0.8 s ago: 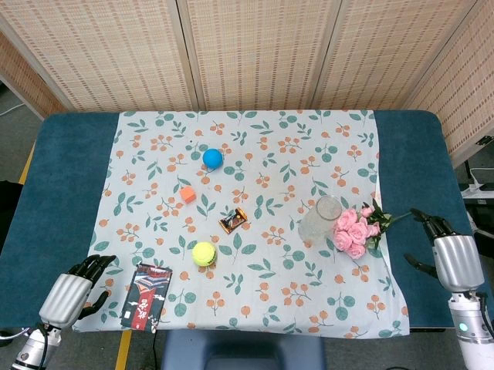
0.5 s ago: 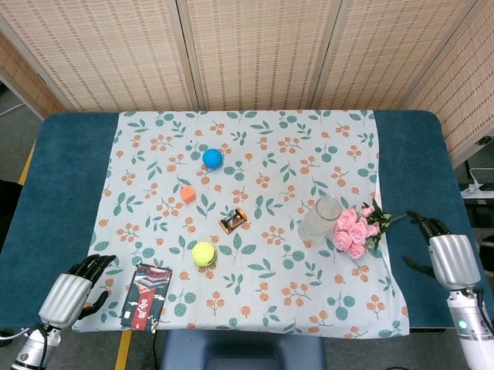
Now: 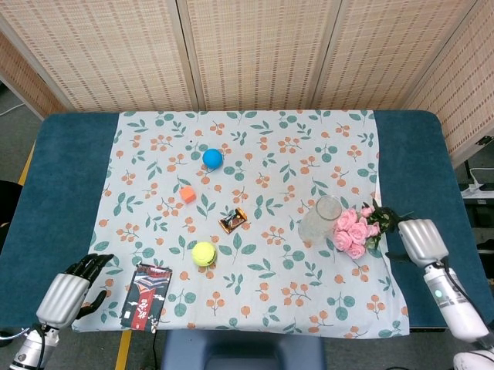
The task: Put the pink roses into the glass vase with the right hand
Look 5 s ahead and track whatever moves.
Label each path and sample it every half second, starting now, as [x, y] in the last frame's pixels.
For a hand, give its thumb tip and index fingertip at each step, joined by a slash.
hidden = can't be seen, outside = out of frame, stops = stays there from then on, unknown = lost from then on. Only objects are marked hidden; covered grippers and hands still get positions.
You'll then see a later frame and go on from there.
pink rose bouquet: [364, 229] [364, 229] [365, 230] [367, 231] [373, 232] [367, 236] [358, 236] [358, 228] [362, 217] [359, 212] [347, 210]
right robot hand: [386, 254]/[377, 209] [376, 247]/[372, 214] [373, 241]/[370, 216] [379, 239]/[373, 212] [391, 242]/[386, 209] [389, 247]/[376, 207] [386, 245]/[369, 205] [385, 234]/[369, 196] [384, 223]/[370, 187] [379, 221]/[369, 184] [373, 225]/[368, 175]

